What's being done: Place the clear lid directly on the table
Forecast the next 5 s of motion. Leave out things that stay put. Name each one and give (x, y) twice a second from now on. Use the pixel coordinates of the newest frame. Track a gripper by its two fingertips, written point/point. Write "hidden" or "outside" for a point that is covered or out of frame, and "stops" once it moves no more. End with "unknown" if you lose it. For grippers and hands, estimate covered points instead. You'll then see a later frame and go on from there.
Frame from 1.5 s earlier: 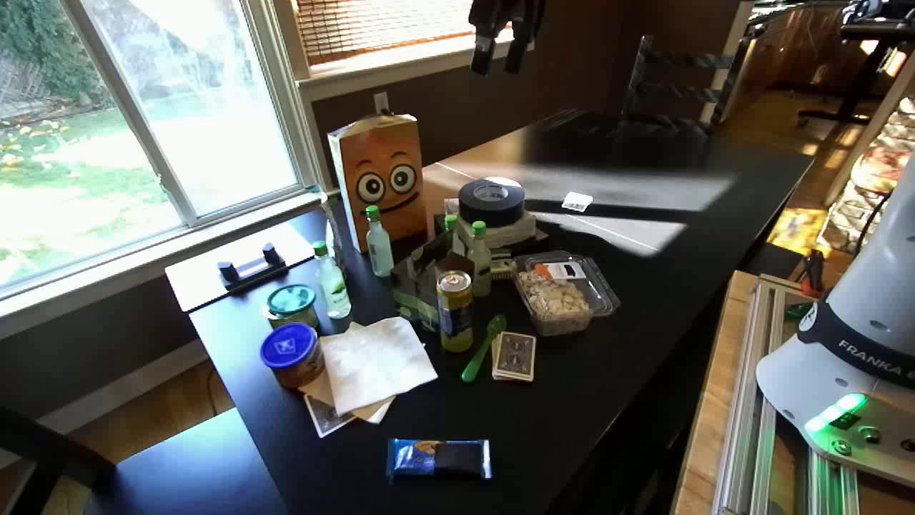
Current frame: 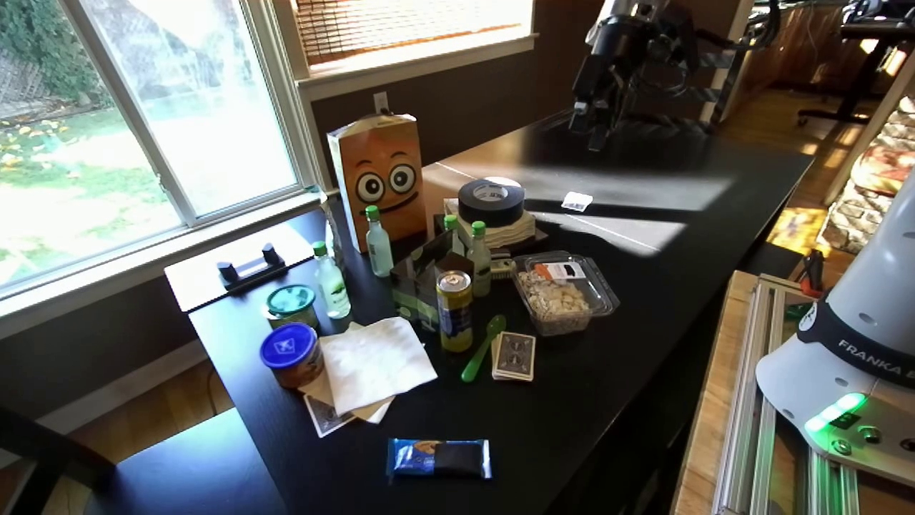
clear plastic lid with label: (566, 283) (566, 283) (566, 283) (566, 283) (566, 283) (568, 277) (571, 268) (574, 258) (560, 236) (541, 212) (546, 202)
gripper: (594, 149)/(576, 134) (613, 155)/(600, 137) (623, 202)/(605, 192) (626, 252)/(608, 242) (619, 270)/(600, 261) (607, 279)/(597, 275) (599, 273)/(598, 273) (598, 254)/(598, 254) (592, 215)/(591, 214) (573, 204)/(573, 204) (575, 202)/(575, 202)

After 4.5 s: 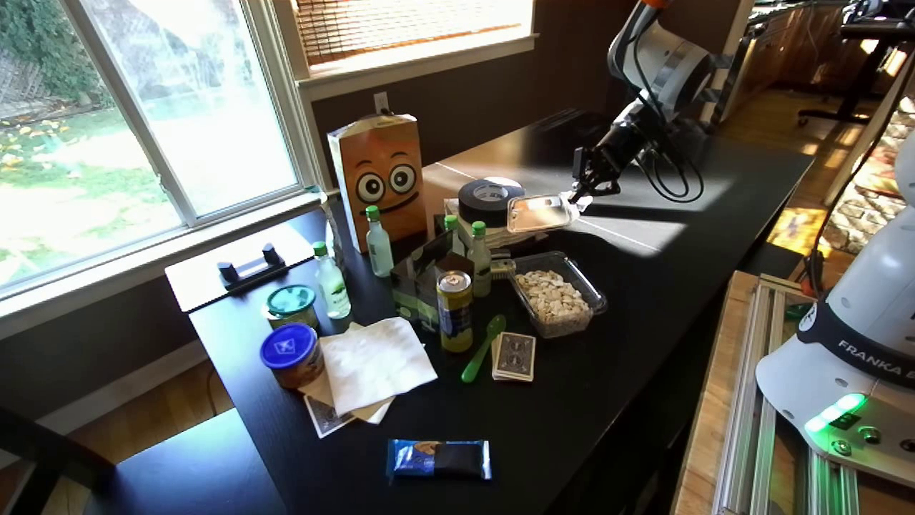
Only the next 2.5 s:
clear plastic lid with label: (540, 213) (546, 202) (559, 206) (568, 209) (572, 229) (573, 240)
gripper: (574, 205)/(574, 204) (574, 202)/(574, 202) (586, 207)/(586, 207) (595, 209)/(594, 209) (604, 210)/(594, 209) (603, 173)/(574, 171)

